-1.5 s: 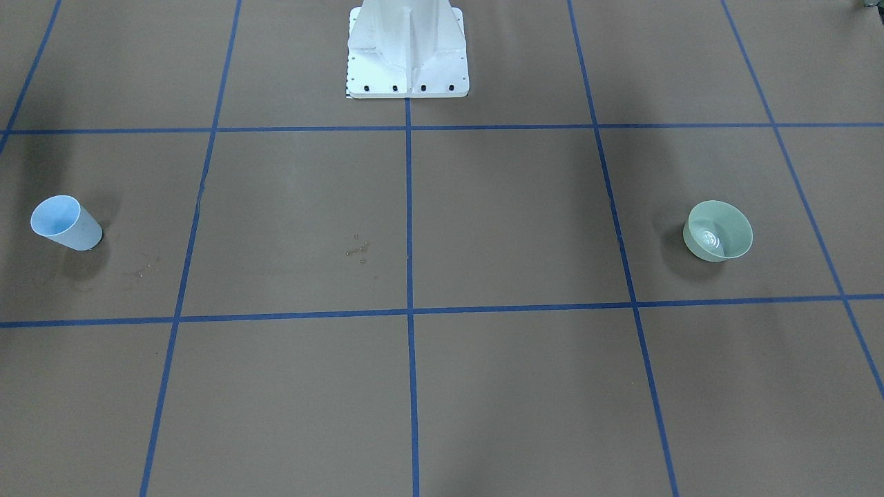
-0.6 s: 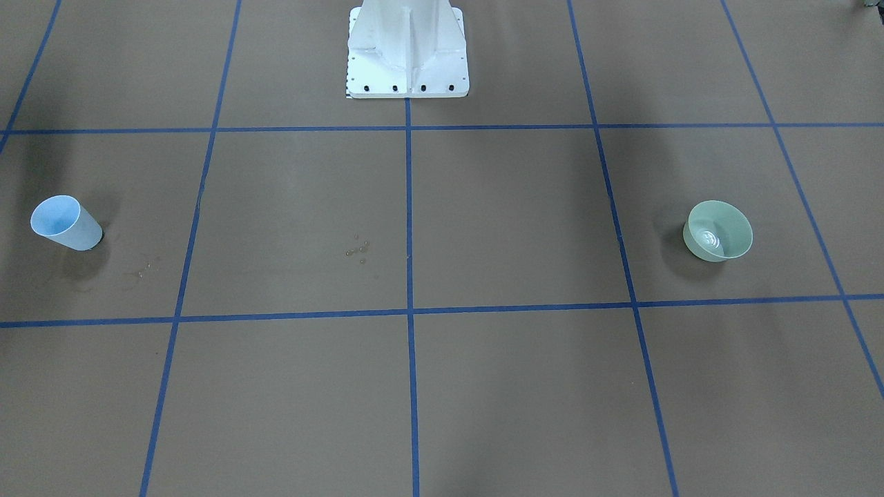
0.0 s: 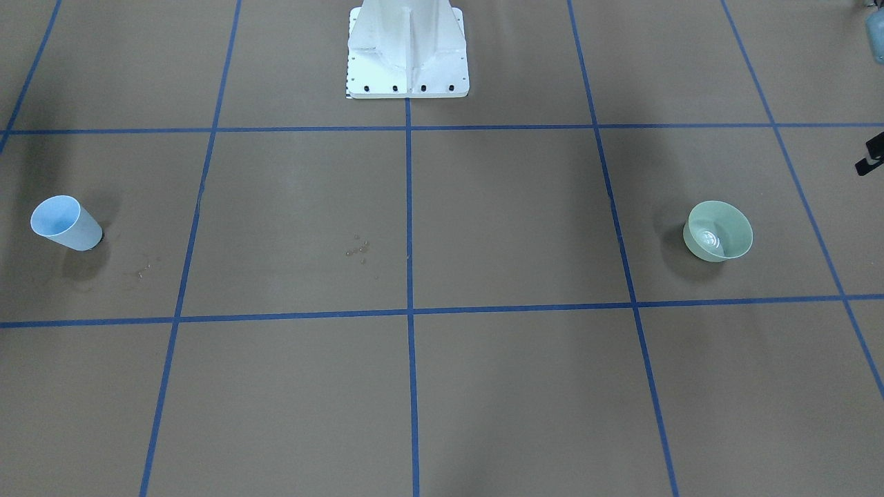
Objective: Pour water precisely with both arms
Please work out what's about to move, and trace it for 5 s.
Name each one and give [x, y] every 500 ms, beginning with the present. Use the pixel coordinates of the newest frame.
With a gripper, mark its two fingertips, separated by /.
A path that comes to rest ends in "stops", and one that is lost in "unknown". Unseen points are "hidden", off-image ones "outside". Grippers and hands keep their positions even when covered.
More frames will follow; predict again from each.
pale green bowl: [718, 231] [718, 231] [718, 231] [717, 232] [715, 234] [672, 231] [597, 227] [520, 224] [444, 222] [400, 221] [401, 222]
robot's left gripper: outside/[861, 171] [830, 208]/[786, 206] [785, 227]/[742, 226] [765, 230]/[736, 229] [747, 232]/[746, 232] [718, 227]/[717, 227] [580, 214]/[579, 214] [458, 208]/[457, 208] [438, 214]/[437, 214] stops

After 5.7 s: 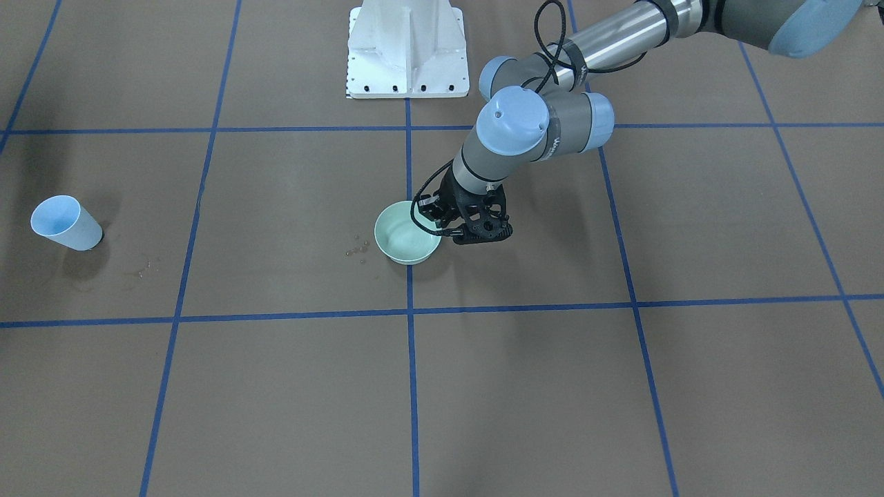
light blue cup: [66, 224] [66, 224] [66, 224] [66, 224] [66, 224] [66, 224] [66, 224] [68, 224] [87, 232] [107, 241] [130, 248]
robot's left gripper: [439, 223]/[437, 223] [455, 225]/[430, 227] [512, 201]/[477, 205] [551, 192]/[517, 197] [556, 196]/[522, 201] [569, 200]/[533, 205] [588, 205]/[553, 210] [592, 206]/[557, 211] [597, 205]/[561, 211] [600, 206]/[564, 212] [622, 213]/[585, 219]
robot's right gripper: outside outside outside [27, 183]/outside [43, 180]/outside [66, 189]/[20, 218] [84, 198]/[39, 228] [92, 209]/[47, 238] [95, 211]/[53, 238] [110, 224]/[78, 248] [171, 243]/[136, 266]

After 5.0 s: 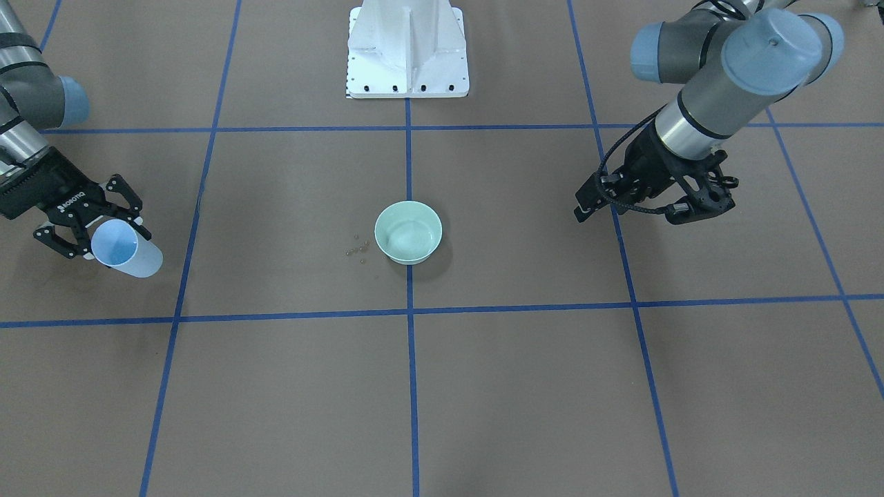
light blue cup: [126, 248] [247, 233] [361, 218] [362, 217] [364, 216] [366, 215] [365, 217] [364, 218] [367, 217] [315, 219] [238, 224]
robot's left gripper: [620, 213]/[584, 218] [659, 232]/[621, 237] [684, 250]/[646, 255] stops
robot's right gripper: [167, 242]/[133, 266] [300, 236]/[265, 256] [375, 210]/[343, 229] [374, 207]/[348, 228] [370, 208]/[360, 233] [366, 204]/[368, 230] [363, 209]/[370, 236] [358, 207]/[367, 235] [366, 207]/[370, 231] [337, 209]/[317, 229] [263, 223]/[223, 238]

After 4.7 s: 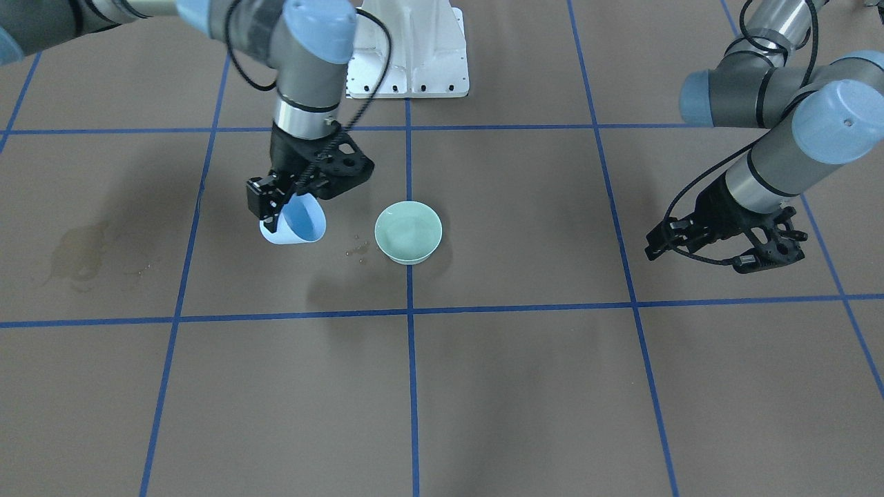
light blue cup: [293, 220] [200, 227] [108, 235] [55, 244] [40, 253] [26, 263] [19, 268] stops
robot's left gripper: [686, 249]/[649, 255] [683, 247]/[645, 253] [681, 246]/[643, 252] [678, 242]/[640, 249] [677, 242]/[640, 249] [677, 241]/[639, 247] [677, 238]/[640, 245] [677, 239]/[640, 246] [673, 240]/[635, 247] [606, 243]/[567, 252] [498, 235]/[459, 240]
robot's right gripper: [309, 212]/[277, 229] [232, 231]/[188, 242] [131, 237]/[82, 244] [75, 254]/[33, 257] [56, 265]/[17, 267] [49, 268]/[11, 267] [41, 271]/[6, 267] [40, 276]/outside [44, 266]/outside outside outside

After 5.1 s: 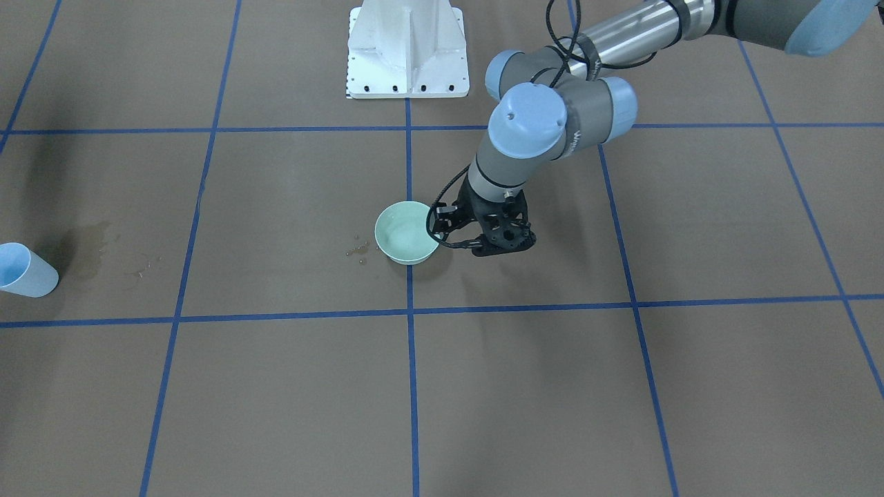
pale green bowl: [409, 232] [416, 233] [422, 234] [508, 233] [671, 228] [707, 230] [719, 233] [731, 236] stops
robot's left gripper: [483, 232]/[443, 236] [458, 233]/[424, 235] [437, 235]/[436, 235] [521, 235]/[520, 235] [697, 233]/[696, 233] [751, 235]/[750, 235] [782, 238]/[761, 235] [870, 225]/[825, 217] outside outside outside

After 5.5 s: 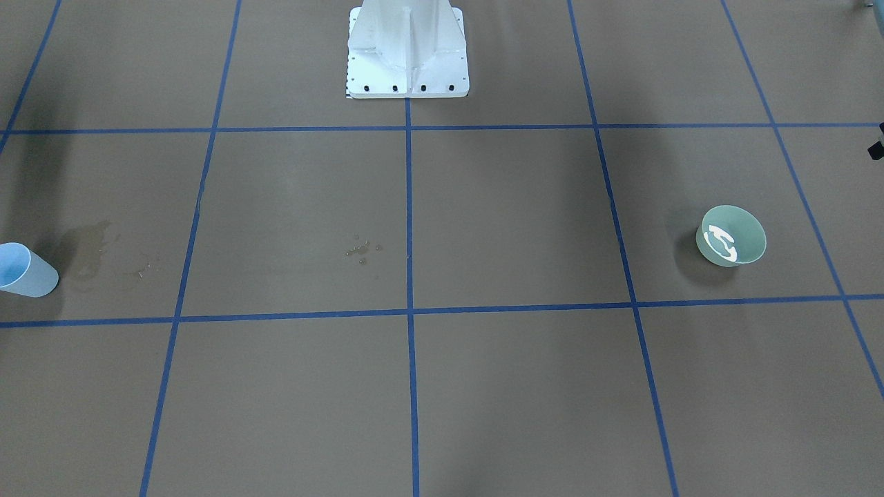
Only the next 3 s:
robot's left gripper: outside/[872, 158] outside/[870, 146] outside/[879, 142] outside/[877, 134] outside/[880, 128] stops

